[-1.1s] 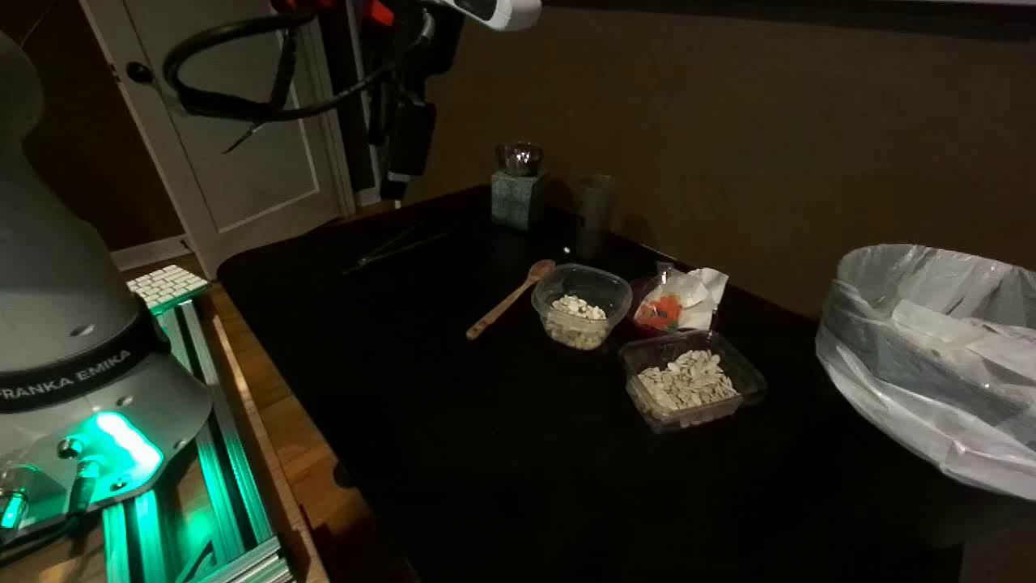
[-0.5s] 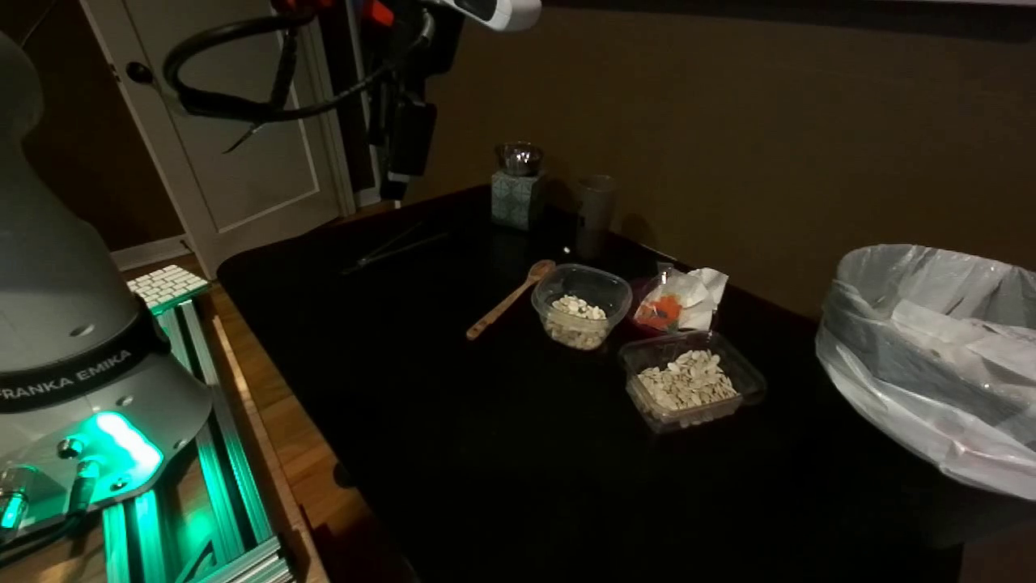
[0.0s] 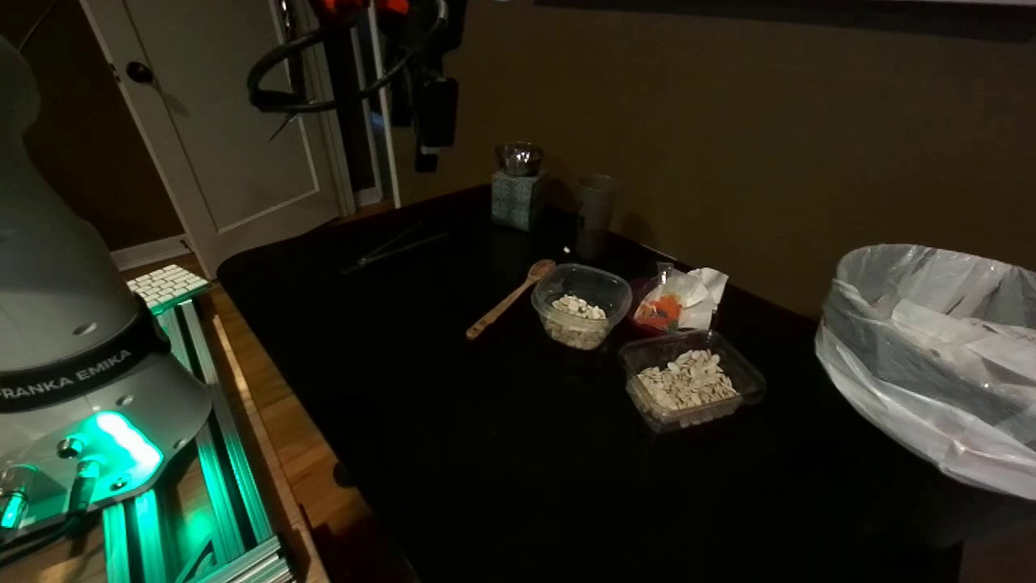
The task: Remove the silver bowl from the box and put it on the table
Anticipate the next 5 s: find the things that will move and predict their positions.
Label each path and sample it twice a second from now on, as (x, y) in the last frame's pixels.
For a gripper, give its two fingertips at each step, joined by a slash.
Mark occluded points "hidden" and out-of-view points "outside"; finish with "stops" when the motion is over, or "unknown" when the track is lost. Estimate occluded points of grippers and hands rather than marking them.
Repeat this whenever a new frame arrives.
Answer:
gripper: (426, 170)/(402, 129) (413, 127)/(374, 111) (405, 127)/(365, 114) (410, 116)/(372, 103) (404, 114)/(366, 110) (443, 94)/(414, 90) (444, 94)/(415, 89) (453, 95)/(427, 90) (478, 116)/(454, 114) (487, 114)/(462, 114) (492, 126)/(466, 127)

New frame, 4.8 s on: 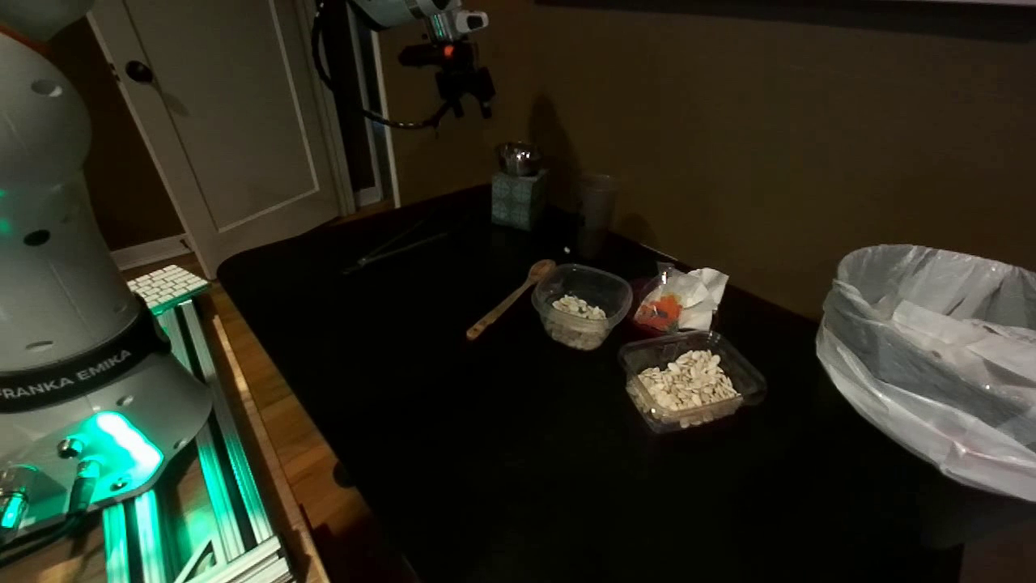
silver bowl: (520, 159) (520, 159) (517, 159) (516, 154) (518, 146) (518, 137) (514, 126) (512, 150) (506, 206) (500, 222) (499, 241)
gripper: (489, 116)/(463, 116) (498, 139)/(471, 140) (498, 149)/(481, 150) (497, 152)/(493, 152) (502, 145)/(501, 145) (508, 128)/(507, 128) (502, 117)/(501, 117) (500, 134)/(499, 134) (512, 192)/(511, 191) (505, 202)/(505, 202) (511, 224)/(511, 224)

